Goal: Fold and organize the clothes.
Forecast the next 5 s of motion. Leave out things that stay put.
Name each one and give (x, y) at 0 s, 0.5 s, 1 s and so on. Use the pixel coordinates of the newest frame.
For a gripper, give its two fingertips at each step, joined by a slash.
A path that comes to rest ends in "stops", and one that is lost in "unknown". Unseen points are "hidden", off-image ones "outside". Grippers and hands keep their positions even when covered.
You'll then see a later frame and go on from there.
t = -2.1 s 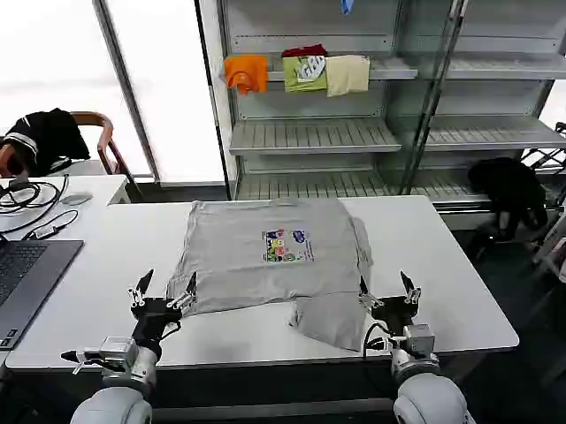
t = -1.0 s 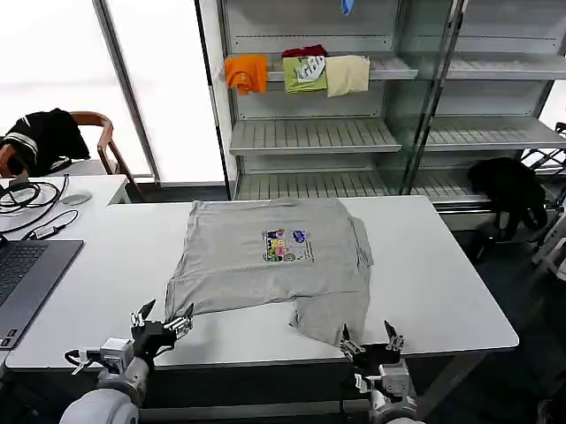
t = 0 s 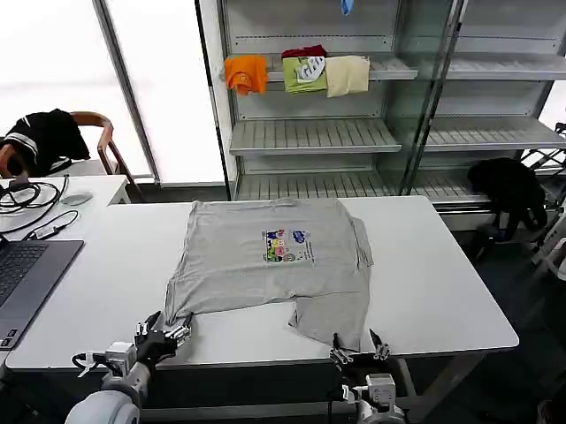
gray printed T-shirt: (275, 259) (274, 259) (274, 259) (274, 255) (275, 246) (275, 237) stops
robot's left gripper: (175, 313)/(176, 313) (179, 318)/(180, 318) (181, 313)/(182, 313) (186, 286)/(186, 286) (188, 258)/(189, 258) (188, 232)/(188, 232) (187, 224)/(190, 224) (176, 230)/(202, 229) (173, 238)/(199, 237) (170, 248)/(198, 249) (169, 260)/(197, 261)
robot's right gripper: (354, 332)/(354, 332) (353, 336)/(353, 336) (353, 324)/(353, 324) (355, 286)/(355, 286) (349, 249)/(349, 249) (339, 215)/(339, 215) (322, 202)/(334, 200) (310, 210)/(336, 208) (316, 221)/(342, 221) (338, 230)/(366, 229) (350, 245)/(378, 243)

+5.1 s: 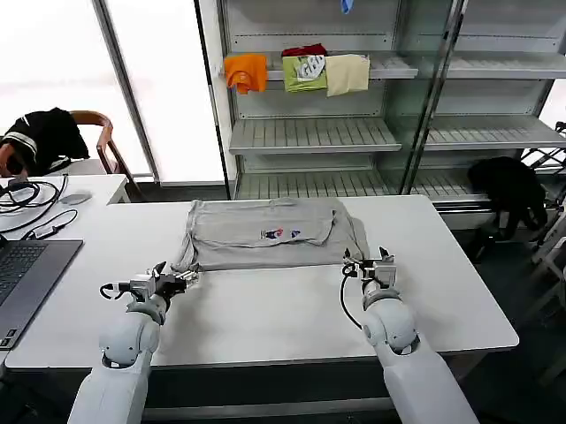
gray printed T-shirt: (274, 234) (274, 234) (273, 235) (273, 236) (274, 241) (277, 251) (281, 265) (284, 280) (287, 288) stops
robot's left gripper: (169, 261)/(197, 262) (165, 261)/(193, 261) (174, 265)/(182, 265) (176, 267)/(177, 267) (174, 270)/(174, 270) (169, 275)/(169, 275) (175, 295)/(176, 295) (179, 312)/(180, 313) (160, 323)/(193, 326) (159, 323)/(193, 327) (154, 293)/(190, 298)
robot's right gripper: (350, 246)/(378, 244) (348, 253)/(376, 250) (359, 257)/(359, 257) (360, 262)/(360, 262) (365, 265)/(365, 265) (373, 273)/(373, 273) (375, 285)/(375, 285) (381, 307)/(381, 307) (374, 325)/(408, 322) (385, 316)/(420, 316) (389, 274)/(424, 276)

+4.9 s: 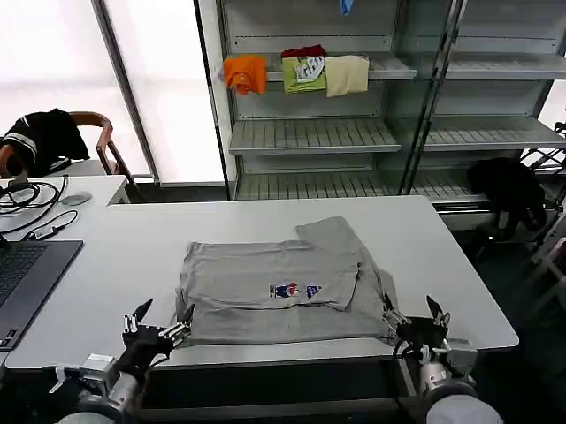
robot's left gripper: (155, 302)/(191, 306) (163, 255)/(197, 262) (177, 219)/(206, 225) (188, 215)/(213, 218) (188, 229)/(213, 232) (188, 235)/(212, 238) (192, 242)/(207, 244) (200, 249)/(201, 249) (199, 249)/(199, 249) (199, 241)/(200, 241) (198, 232)/(199, 232)
robot's right gripper: (389, 285)/(425, 286) (378, 226)/(411, 226) (349, 185)/(377, 182) (332, 189)/(357, 186) (329, 203)/(352, 199) (328, 215)/(351, 212) (327, 222)/(350, 219) (340, 224)/(340, 224) (345, 227)/(345, 227) (346, 218)/(346, 218) (344, 205)/(344, 205)

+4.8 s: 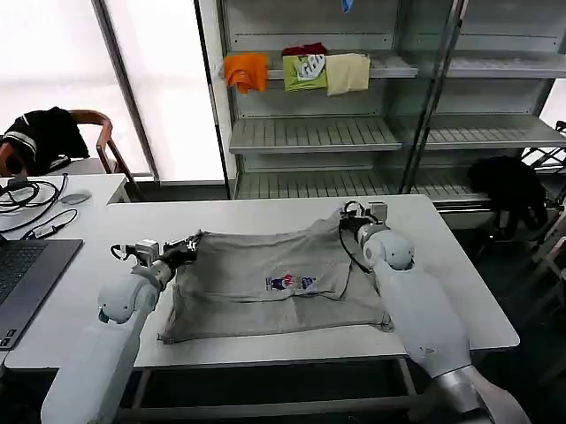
gray printed T-shirt: (281, 280) (281, 282) (281, 286) (281, 296) (280, 300) (280, 301) (280, 301) (280, 301) (280, 301) (273, 301) (214, 297)
robot's left gripper: (201, 234)/(201, 234) (197, 236)/(198, 236) (196, 250)/(196, 251) (197, 267)/(198, 267) (189, 275)/(215, 284) (184, 274)/(212, 283) (176, 269)/(205, 275) (171, 278)/(199, 279) (186, 290)/(186, 290) (183, 292)/(183, 292) (140, 282)/(140, 282)
robot's right gripper: (343, 208)/(343, 208) (349, 209)/(349, 209) (360, 225)/(360, 225) (366, 256)/(366, 256) (355, 278)/(378, 277) (361, 288)/(389, 285) (374, 266)/(405, 264) (377, 256)/(409, 252) (378, 253)/(411, 249) (382, 248)/(415, 245) (383, 244)/(416, 241)

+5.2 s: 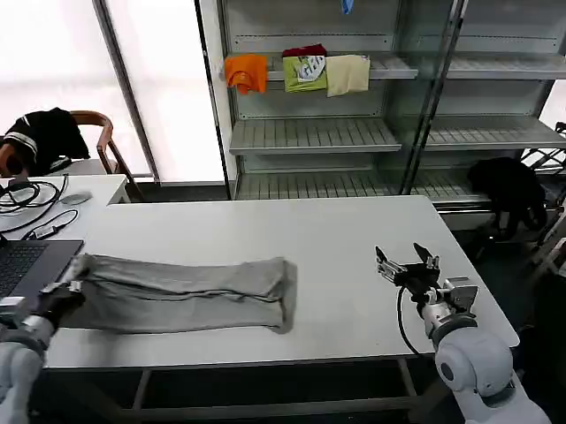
gray printed T-shirt: (179, 295) (134, 292) (156, 293) (174, 293) (180, 294) (186, 294) stops
robot's left gripper: (96, 272)/(97, 272) (31, 254)/(31, 254) (98, 257)/(98, 257) (158, 264)/(159, 264) (195, 265)/(196, 265) (209, 267)/(236, 277) (227, 265)/(254, 270) (176, 236)/(203, 234) (132, 255)/(159, 249) (125, 275)/(151, 269) (136, 284)/(149, 281)
robot's right gripper: (381, 244)/(413, 241) (381, 249)/(414, 246) (388, 254)/(421, 252) (393, 259)/(426, 258) (395, 265)/(428, 263) (393, 268)/(426, 267) (388, 267)/(420, 266) (378, 264)/(410, 262) (374, 266)/(405, 263) (372, 267)/(403, 263) (369, 270)/(400, 266)

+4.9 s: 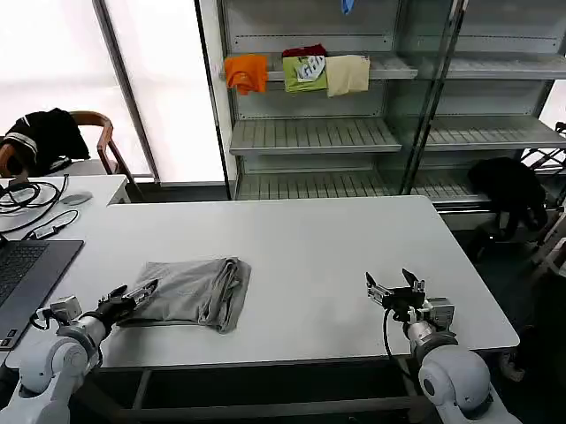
gray printed T-shirt: (187, 294) (185, 294) (183, 293) (127, 286) (72, 278) (75, 275) (124, 272) (184, 275) (203, 279) stops
robot's left gripper: (128, 285)/(154, 279) (145, 287)/(146, 287) (143, 284)/(143, 284) (104, 274)/(104, 274) (21, 247)/(22, 247) (37, 249)/(38, 249) (145, 240)/(145, 240) (206, 246)/(234, 255) (227, 246)/(255, 253) (189, 236)/(219, 241) (157, 236)/(189, 239)
robot's right gripper: (370, 269)/(401, 266) (369, 269)/(400, 266) (371, 267)/(402, 263) (369, 265)/(400, 262) (368, 267)/(399, 264) (371, 268)/(402, 265) (377, 273)/(409, 270) (374, 273)/(405, 271) (361, 275)/(391, 272) (318, 262)/(345, 263) (265, 249)/(290, 251)

